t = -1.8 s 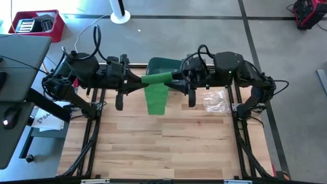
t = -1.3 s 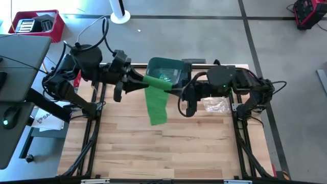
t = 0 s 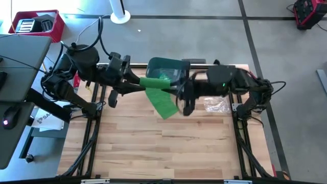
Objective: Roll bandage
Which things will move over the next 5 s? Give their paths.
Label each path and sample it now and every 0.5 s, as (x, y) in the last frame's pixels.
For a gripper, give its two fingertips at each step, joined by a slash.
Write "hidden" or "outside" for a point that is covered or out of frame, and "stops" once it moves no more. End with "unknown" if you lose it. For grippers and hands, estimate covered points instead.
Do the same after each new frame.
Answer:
green bandage roll: (159, 95) (150, 98) (158, 94) (153, 93) (154, 92) (154, 93) (156, 95) (160, 95) (159, 92) (157, 94) (160, 93)
robot's left gripper: (147, 85)/(146, 89) (147, 82)/(147, 82) (148, 89)/(147, 92) (146, 79)/(146, 83) (146, 81)/(146, 81) (147, 82)/(146, 86) (147, 82)/(147, 83) (150, 90)/(149, 91) (148, 79)/(148, 83) (147, 82)/(147, 82) (150, 77)/(149, 81)

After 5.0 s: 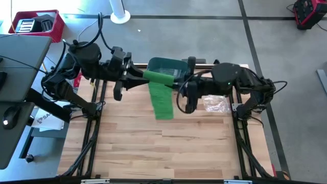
green bandage roll: (160, 93) (160, 89) (161, 91) (161, 96) (162, 96) (162, 96) (162, 96) (164, 94) (167, 84) (168, 77) (168, 79)
robot's left gripper: (150, 77)/(149, 81) (150, 76)/(150, 76) (152, 85)/(152, 87) (154, 82)/(153, 85) (155, 92)/(155, 94) (153, 81)/(153, 84) (152, 92)/(152, 93) (155, 80)/(155, 84) (156, 74)/(156, 74) (150, 64)/(150, 65) (150, 68)/(149, 68)
robot's right gripper: (165, 85)/(165, 83) (166, 89)/(166, 82) (165, 83)/(165, 80) (168, 89)/(168, 87) (169, 88)/(168, 83) (168, 91)/(168, 89) (170, 95)/(170, 87) (170, 91)/(170, 89) (178, 98)/(179, 86) (182, 82)/(186, 69) (173, 62)/(175, 59)

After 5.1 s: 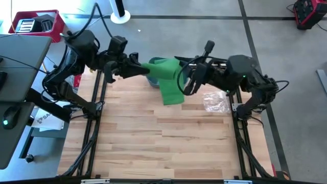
green bandage roll: (168, 80) (173, 78) (181, 78) (180, 77) (181, 78) (183, 79) (185, 78) (188, 77) (187, 82) (187, 88) (177, 89)
robot's left gripper: (150, 70)/(150, 71) (163, 79)/(161, 81) (171, 83)/(169, 87) (170, 87)/(166, 91) (172, 85)/(171, 89) (174, 89)/(173, 93) (181, 96)/(179, 101) (177, 93)/(174, 98) (176, 93)/(175, 96) (176, 93)/(174, 96) (162, 79)/(162, 79)
robot's right gripper: (174, 59)/(174, 59) (175, 63)/(175, 63) (186, 55)/(186, 55) (189, 58)/(189, 58) (188, 58)/(188, 58) (190, 55)/(190, 55) (183, 52)/(183, 52) (197, 54)/(197, 54) (192, 60)/(192, 60) (190, 61)/(190, 61) (187, 86)/(188, 83)

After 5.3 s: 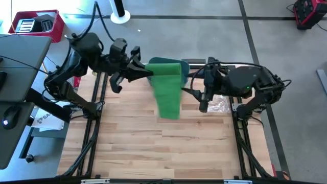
green bandage roll: (167, 88) (165, 75) (159, 66) (166, 71) (183, 67) (178, 87) (165, 109) (162, 120) (160, 113) (158, 99) (158, 91)
robot's left gripper: (154, 72)/(154, 73) (152, 68)/(152, 68) (141, 46)/(141, 46) (152, 53)/(152, 53) (164, 82)/(164, 82) (165, 112)/(165, 112) (153, 125)/(153, 125) (155, 131)/(155, 132) (156, 113)/(156, 113) (149, 91)/(149, 91) (147, 94)/(147, 94)
robot's right gripper: (182, 88)/(184, 77) (173, 80)/(176, 68) (161, 97)/(161, 97) (162, 99)/(162, 99) (194, 40)/(194, 40) (188, 49)/(188, 49) (160, 94)/(161, 93) (164, 88)/(167, 87) (180, 91)/(180, 84) (166, 92)/(166, 82) (161, 80)/(162, 77)

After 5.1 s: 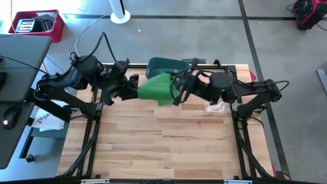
green bandage roll: (158, 90) (169, 87) (167, 92) (159, 87) (158, 84) (158, 81) (152, 75) (148, 74) (153, 82) (163, 78) (161, 79)
robot's left gripper: (148, 95)/(147, 95) (150, 101)/(150, 102) (149, 108)/(149, 108) (139, 88)/(139, 88) (144, 73)/(144, 73) (145, 66)/(145, 67) (140, 68)/(140, 68) (140, 72)/(139, 72) (146, 76)/(146, 76) (148, 83)/(148, 83) (153, 97)/(153, 97)
robot's right gripper: (164, 75)/(164, 74) (184, 63)/(184, 63) (181, 63)/(181, 63) (170, 87)/(170, 87) (165, 93)/(165, 93) (167, 99)/(167, 99) (170, 91)/(171, 85) (166, 80)/(168, 69) (156, 80)/(157, 68) (163, 66)/(163, 65) (166, 70)/(166, 70)

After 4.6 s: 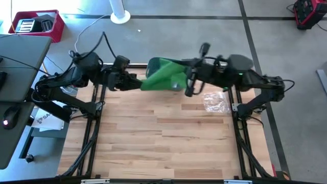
green bandage roll: (165, 77) (160, 79) (155, 81) (158, 84) (163, 88) (164, 93) (165, 99) (159, 92) (152, 86) (149, 86) (151, 88)
robot's left gripper: (148, 85)/(148, 85) (152, 98)/(152, 98) (140, 74)/(140, 74) (146, 74)/(146, 74) (160, 91)/(160, 92) (161, 110)/(161, 110) (157, 108)/(157, 109) (145, 84)/(145, 84) (138, 86)/(138, 86) (139, 89)/(139, 89) (146, 92)/(146, 92)
robot's right gripper: (170, 62)/(170, 62) (166, 71)/(166, 71) (160, 88)/(160, 88) (159, 78)/(159, 78) (159, 60)/(159, 60) (163, 66)/(166, 63) (164, 82)/(167, 79) (167, 103)/(167, 103) (173, 100)/(174, 97) (167, 89)/(167, 79) (163, 93)/(164, 84)

